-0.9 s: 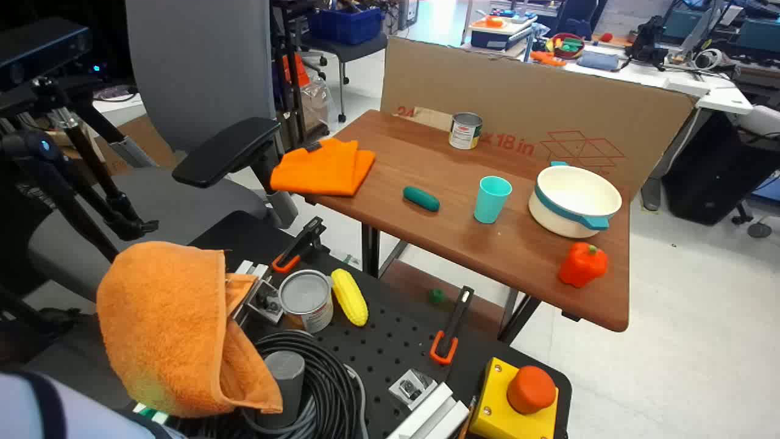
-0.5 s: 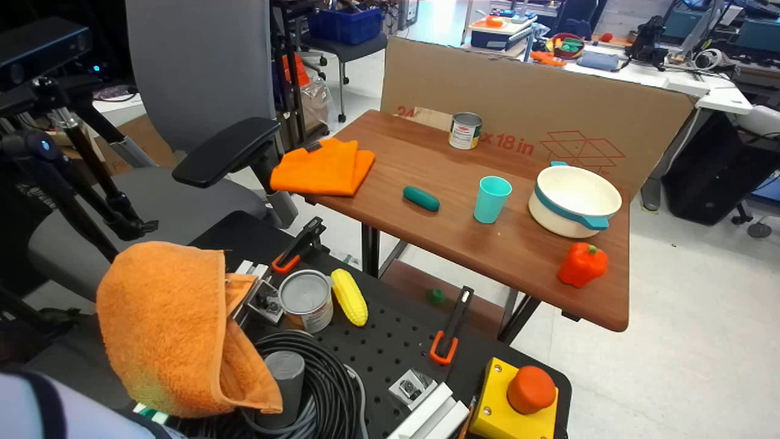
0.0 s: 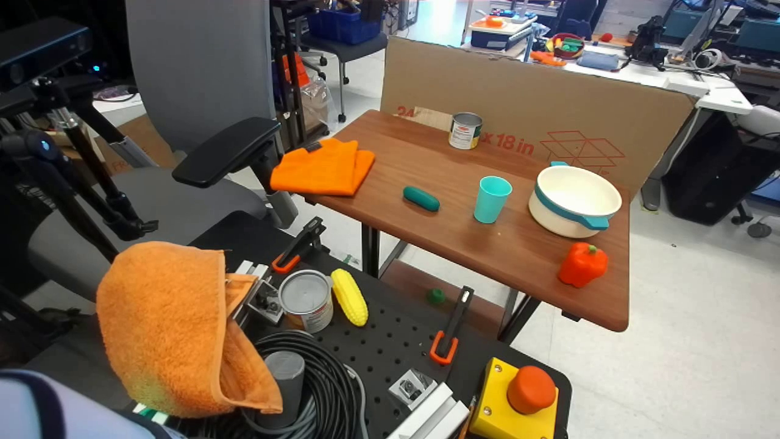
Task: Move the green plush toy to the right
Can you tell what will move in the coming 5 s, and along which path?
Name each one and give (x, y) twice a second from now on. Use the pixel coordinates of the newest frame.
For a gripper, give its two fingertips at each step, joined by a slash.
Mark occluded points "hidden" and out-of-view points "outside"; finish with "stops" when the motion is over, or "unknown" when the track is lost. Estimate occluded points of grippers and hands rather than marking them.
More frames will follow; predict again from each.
green plush cucumber: (422, 199) (422, 199) (422, 199) (422, 199) (422, 198) (422, 198) (423, 162) (425, 119) (433, 78) (488, 96) (511, 138)
gripper: (371, 18)/outside (398, 82)/(362, 40) (412, 125)/(401, 84) (410, 168)/(408, 132) (410, 193)/(413, 159) (420, 204)/(424, 174) (425, 199)/(426, 187) (413, 160)/(411, 154) (434, 102)/(431, 99) (487, 120)/(484, 118) (518, 162)/(514, 161)

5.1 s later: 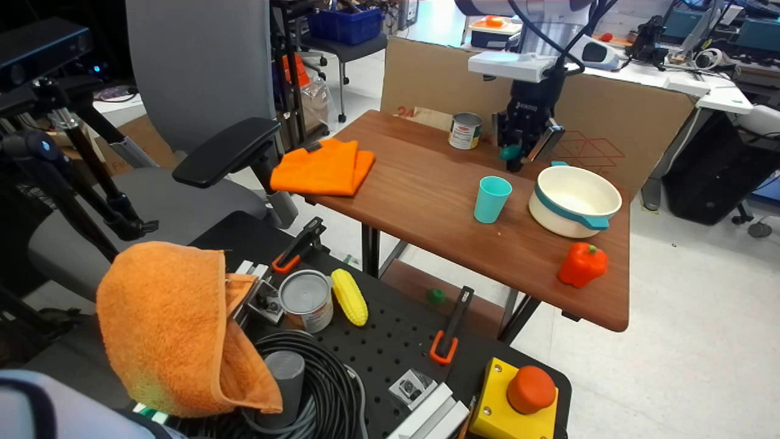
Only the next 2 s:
green plush cucumber: (514, 150) (506, 157) (507, 166) (512, 174) (512, 174)
gripper: (515, 173)/(511, 172) (501, 183)/(498, 182) (514, 180)/(498, 175) (516, 156)/(476, 146) (508, 144)/(466, 134)

